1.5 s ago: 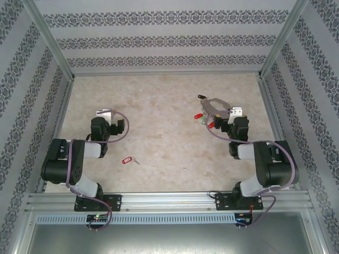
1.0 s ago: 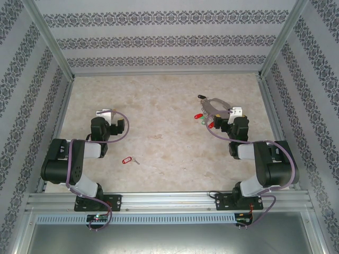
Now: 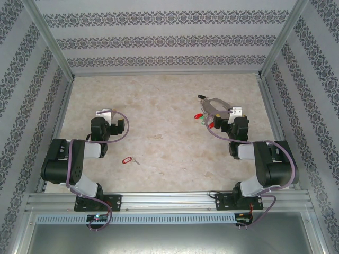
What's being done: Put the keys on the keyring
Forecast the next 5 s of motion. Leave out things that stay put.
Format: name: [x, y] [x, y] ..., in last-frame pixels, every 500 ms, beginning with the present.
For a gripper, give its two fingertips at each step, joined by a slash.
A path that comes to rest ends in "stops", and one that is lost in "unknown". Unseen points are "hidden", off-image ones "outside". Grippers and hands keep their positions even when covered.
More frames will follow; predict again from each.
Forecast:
large metal keyring plate with tagged keys: [216, 111] [216, 111] [216, 111] [216, 111] [216, 111] [216, 111] [216, 111] [217, 112] [216, 112] [211, 115] [203, 121]
robot's left gripper: [102, 119]/[120, 119] [83, 95]/[105, 93] [90, 123]/[109, 119] [87, 125]/[107, 120] [89, 127]/[109, 122] [90, 128]/[110, 122] [92, 128]/[111, 123] [92, 129]/[111, 123] [92, 129]/[111, 123] [94, 129]/[112, 123] [97, 129]/[115, 123]
robot's right gripper: [219, 115]/[237, 115] [232, 93]/[251, 98] [223, 100]/[236, 104] [208, 103]/[216, 106] [200, 103]/[208, 106] [210, 104]/[219, 106] [222, 101]/[231, 104] [225, 110]/[234, 111] [226, 110]/[233, 110] [227, 112]/[229, 112] [212, 119]/[218, 118]

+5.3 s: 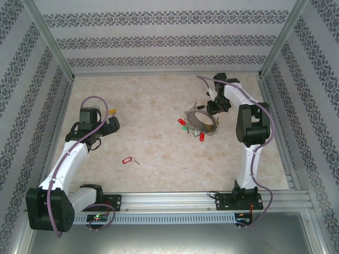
large metal keyring plate with tagged keys: [201, 122] [201, 122] [200, 122] [193, 128] [191, 130] [191, 130] [191, 130] [191, 130] [190, 127] [183, 123] [171, 122]
robot's left gripper: [97, 129]/[115, 123] [97, 130]/[115, 123] [104, 129]/[121, 122] [136, 124]/[150, 120] [144, 104]/[158, 103] [141, 121]/[155, 118] [140, 124]/[153, 121] [139, 124]/[153, 122] [139, 120]/[152, 118] [147, 101]/[158, 101] [149, 100]/[159, 102]
robot's right gripper: [211, 115]/[218, 113] [208, 117]/[212, 115] [212, 117]/[214, 115] [206, 117]/[208, 116] [203, 108]/[211, 103] [197, 127]/[204, 123] [197, 125]/[204, 122] [198, 125]/[201, 123] [200, 115]/[203, 113] [191, 108]/[192, 106] [179, 100]/[180, 98]

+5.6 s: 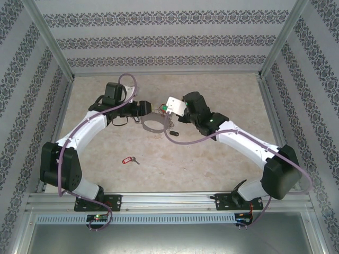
large metal keyring plate with tagged keys: [156, 121] [156, 121] [156, 121] [154, 121] [154, 121] [145, 119] [145, 119] [146, 118] [146, 110] [144, 104] [140, 107]
robot's left gripper: [142, 110]/[152, 109] [136, 127]/[146, 122] [134, 130]/[144, 126] [133, 132]/[143, 127] [133, 133]/[143, 128] [134, 133]/[143, 127] [134, 128]/[142, 122] [140, 118]/[141, 117] [144, 107]/[144, 107] [140, 94]/[140, 94] [133, 101]/[133, 101]
robot's right gripper: [179, 108]/[182, 101] [172, 119]/[177, 116] [169, 127]/[173, 125] [166, 130]/[170, 128] [167, 131]/[168, 130] [154, 131]/[154, 131] [150, 130]/[150, 130] [149, 132]/[149, 132] [146, 127]/[151, 128] [160, 120]/[165, 118] [160, 131]/[163, 125]

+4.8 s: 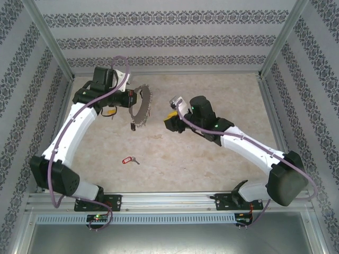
large metal keyring plate with tagged keys: [140, 106] [139, 108] [140, 107] [144, 103] [148, 100] [151, 99] [152, 100] [152, 103] [152, 105] [152, 108] [157, 110]
robot's left gripper: [137, 98]/[137, 98] [132, 102]/[132, 103] [133, 101]/[133, 101] [138, 95]/[138, 95] [140, 91]/[140, 91] [143, 92]/[143, 92] [143, 91]/[143, 91] [143, 93]/[143, 93] [143, 94]/[143, 94] [144, 99]/[144, 99] [150, 102]/[150, 102]
robot's right gripper: [164, 121]/[168, 117] [158, 130]/[161, 123] [149, 134]/[152, 127] [150, 130]/[152, 126] [153, 127]/[156, 122] [156, 124]/[158, 120] [157, 122]/[160, 119] [158, 127]/[162, 121] [167, 127]/[171, 120] [173, 117]/[178, 111] [176, 115]/[181, 108]

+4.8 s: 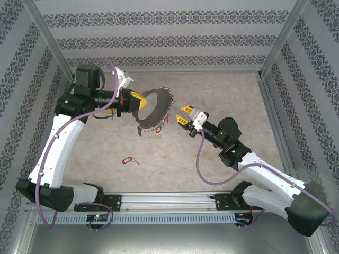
large metal keyring plate with tagged keys: [155, 109] [160, 113] stops
robot's left gripper: [147, 102]/[147, 102] [152, 103]/[152, 103] stops
robot's right gripper: [177, 115]/[181, 109] [176, 114]/[180, 107] [182, 116]/[189, 106] [179, 127]/[182, 121] [175, 124]/[179, 116] [177, 116]/[181, 110] [180, 121]/[183, 115] [177, 124]/[178, 122] [174, 125]/[175, 122] [173, 122]/[175, 118] [175, 124]/[176, 121]

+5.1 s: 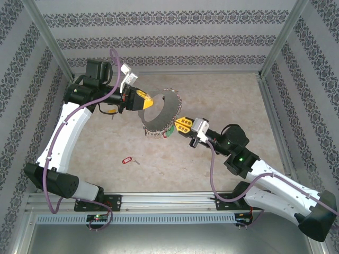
robot's left gripper: [153, 103]/[153, 103] [153, 103]/[153, 103] [153, 103]/[153, 103] [151, 104]/[151, 104] [153, 110]/[153, 110] [153, 107]/[153, 107] stops
robot's right gripper: [175, 123]/[176, 121] [177, 125]/[179, 123] [172, 128]/[174, 125] [171, 124]/[173, 121] [170, 125]/[172, 122] [176, 127]/[179, 123] [178, 127]/[180, 125] [174, 127]/[176, 124] [173, 127]/[175, 124] [178, 128]/[179, 126] [175, 130]/[177, 127]

